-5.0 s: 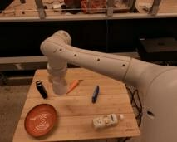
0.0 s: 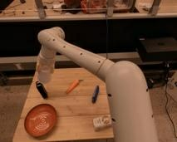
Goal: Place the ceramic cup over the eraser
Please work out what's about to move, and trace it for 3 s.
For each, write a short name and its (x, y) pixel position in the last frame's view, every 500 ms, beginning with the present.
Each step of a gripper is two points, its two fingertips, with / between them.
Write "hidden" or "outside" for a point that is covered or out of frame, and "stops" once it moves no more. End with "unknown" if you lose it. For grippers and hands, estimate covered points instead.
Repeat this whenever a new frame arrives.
white ceramic cup: (45, 75) (44, 76) (42, 77) (41, 79) (39, 85) (39, 86) (40, 86)
robot's right gripper: (42, 72)/(39, 72) (41, 73)/(38, 72) (39, 74)/(36, 74) (37, 76)/(34, 77) (35, 83)/(30, 84) (43, 82)/(26, 86) (44, 81)/(22, 86)

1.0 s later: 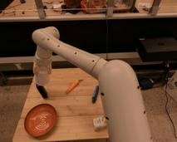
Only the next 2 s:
white ceramic cup: (42, 77) (41, 79) (39, 85) (39, 86) (40, 86)
robot's right gripper: (39, 74)/(36, 74) (37, 76)/(34, 77) (35, 83)/(30, 84) (43, 82)/(26, 86) (44, 81)/(22, 86)

